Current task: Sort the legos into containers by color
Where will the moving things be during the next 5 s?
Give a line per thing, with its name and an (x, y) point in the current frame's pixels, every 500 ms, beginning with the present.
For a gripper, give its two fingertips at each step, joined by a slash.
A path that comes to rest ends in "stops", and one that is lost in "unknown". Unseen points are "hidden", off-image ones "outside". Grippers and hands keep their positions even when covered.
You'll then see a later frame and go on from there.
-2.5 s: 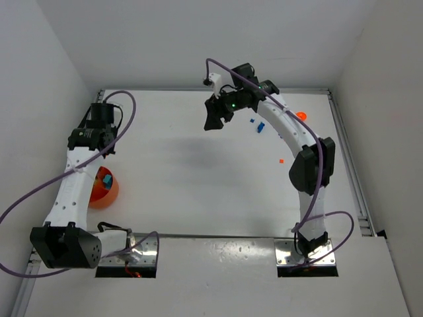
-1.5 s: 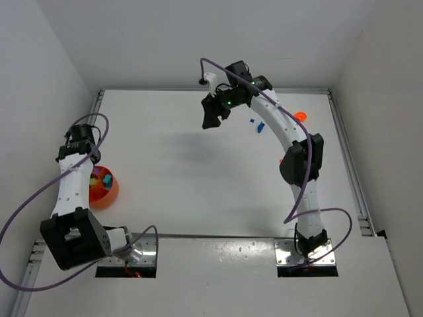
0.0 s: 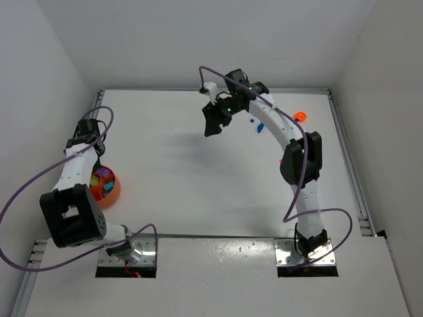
round orange divided container: (100, 187) (102, 186) (103, 185) (104, 183) stops
teal lego brick: (108, 186) (99, 195) (99, 194) (99, 192) (98, 192) (98, 192) (98, 191) (94, 188) stops
purple lego brick: (103, 172) (112, 182) (113, 182) (113, 182) (113, 182) (113, 182) (114, 185) (111, 189) stops
lime green lego brick: (94, 180) (98, 178) hidden hidden (100, 176) stops
robot's left gripper: (83, 174)/(83, 174) (99, 163)/(100, 163) (110, 150)/(110, 150) (96, 154)/(96, 154) (82, 163)/(82, 163) (87, 168)/(87, 168) (94, 167)/(94, 167) (96, 160)/(96, 160) (94, 162)/(94, 162) (87, 164)/(102, 165) (120, 94)/(141, 100)
robot's right gripper: (205, 135)/(212, 127) (206, 137)/(212, 129) (207, 138)/(213, 130) (206, 138)/(212, 130) (206, 138)/(212, 130) (207, 139)/(213, 131) (208, 140)/(214, 131) (209, 140)/(215, 132) (209, 140)/(215, 132) (210, 139)/(216, 131) (258, 107)/(270, 104)

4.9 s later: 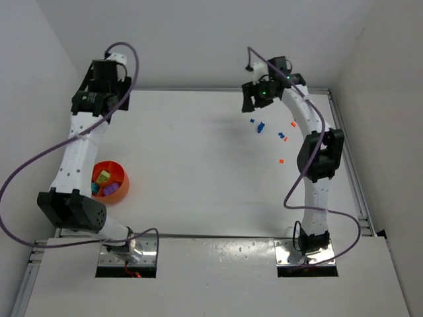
orange ring-shaped lego piece: hidden (300, 117) (300, 117) (300, 117) (299, 116) (295, 114) (235, 117) (214, 125) (201, 131) (180, 129) hidden
robot's left gripper: (100, 98)/(120, 102) (153, 103)/(172, 113) (155, 103)/(174, 113) (156, 106)/(174, 116) (156, 109)/(173, 120) (150, 118)/(170, 127) (183, 126)/(196, 133) (192, 127)/(199, 130) (193, 126)/(196, 127) (190, 129)/(190, 129) (119, 124)/(119, 124)
robot's right gripper: (243, 111)/(254, 106) (298, 107)/(311, 108) (304, 113)/(314, 117) (301, 116)/(310, 120) (302, 116)/(305, 117) (298, 112)/(299, 112) (237, 111)/(237, 111) (212, 119)/(212, 118) (199, 125)/(199, 125) (194, 126)/(199, 116) (209, 117)/(219, 108)

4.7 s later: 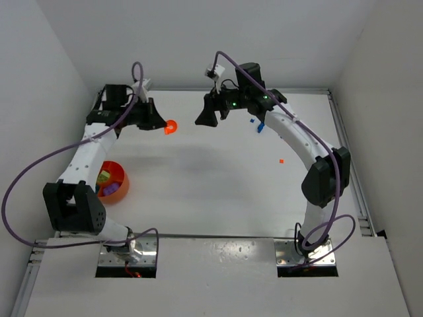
orange ring-shaped lego piece: (171, 127) hidden hidden hidden (112, 168) stops
robot's left gripper: (167, 124)/(167, 124) (91, 141)/(91, 141) (72, 161)/(72, 161) (85, 162)/(85, 162) (88, 160)/(97, 162) (82, 108)/(98, 110) (134, 99)/(149, 105) stops
robot's right gripper: (196, 121)/(204, 110) (214, 120)/(224, 112) (214, 115)/(224, 107) (215, 116)/(225, 109) (216, 119)/(226, 111) (243, 113)/(255, 110) (281, 121)/(288, 120) (295, 124)/(303, 123) (292, 131)/(301, 129) (293, 127)/(299, 126) (291, 125)/(296, 124)

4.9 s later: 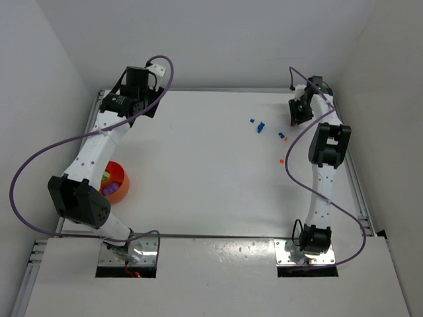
small orange lego brick: (293, 124) (292, 125) (285, 143) (263, 126) (221, 123) (200, 122) hidden hidden hidden (155, 130) (108, 165)
tiny orange lego piece: (286, 139) (286, 139) (283, 145) (282, 149) stops
robot's left gripper: (135, 101)/(150, 107) (135, 104)/(150, 110) (134, 108)/(148, 115) (150, 125)/(162, 128) (175, 130)/(184, 131) (192, 122)/(201, 122) (196, 121)/(204, 121) (195, 118)/(202, 118) (194, 117)/(195, 117) (154, 130)/(155, 131) (104, 162)/(105, 162)
robot's right gripper: (291, 125)/(296, 124) (289, 125)/(291, 124) (286, 138)/(287, 138) (265, 118)/(266, 119) (217, 120)/(217, 121) (202, 120)/(203, 121) (199, 117)/(200, 118) (196, 115)/(197, 116) (195, 113)/(201, 119) (227, 103)/(236, 109) (227, 102)/(237, 105)

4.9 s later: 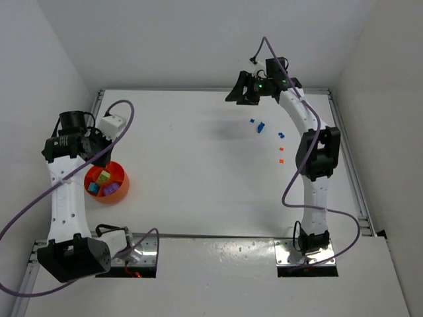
robot's left gripper: (108, 159)/(110, 159) (88, 164)/(89, 164) (86, 166)/(88, 166) (90, 171)/(92, 172) (89, 171)/(95, 174) (66, 109)/(75, 112) (116, 104)/(125, 108) (127, 106)/(136, 110) (130, 108)/(140, 112) (135, 110)/(144, 114) (137, 115)/(146, 118)
robot's right gripper: (227, 100)/(237, 103) (233, 107)/(243, 109) (234, 110)/(244, 111) (234, 109)/(244, 111) (234, 109)/(244, 111) (262, 122)/(269, 121) (288, 151)/(294, 148) (285, 151)/(290, 146) (282, 152)/(286, 146) (281, 152)/(282, 149) (279, 153)/(279, 151)

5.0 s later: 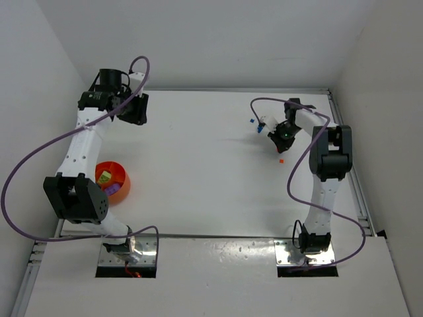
tiny orange lego piece: (278, 149) hidden hidden hidden hidden hidden (209, 142) (194, 140) (188, 139) hidden (178, 124)
robot's left gripper: (138, 117)/(147, 121) (138, 120)/(147, 123) (138, 121)/(147, 123) (138, 121)/(147, 123) (138, 121)/(147, 123) (146, 135)/(158, 139) (180, 136)/(185, 134) (188, 138)/(191, 134) (189, 137)/(191, 134) (187, 136)/(188, 134) (187, 140)/(188, 137)
robot's right gripper: (279, 153)/(279, 152) (274, 154)/(276, 151) (272, 153)/(275, 150) (273, 151)/(276, 148) (273, 148)/(275, 147) (263, 143)/(264, 143) (209, 144)/(209, 143) (193, 138)/(193, 137) (188, 139)/(188, 137) (186, 136)/(186, 135) (178, 125)/(178, 124)

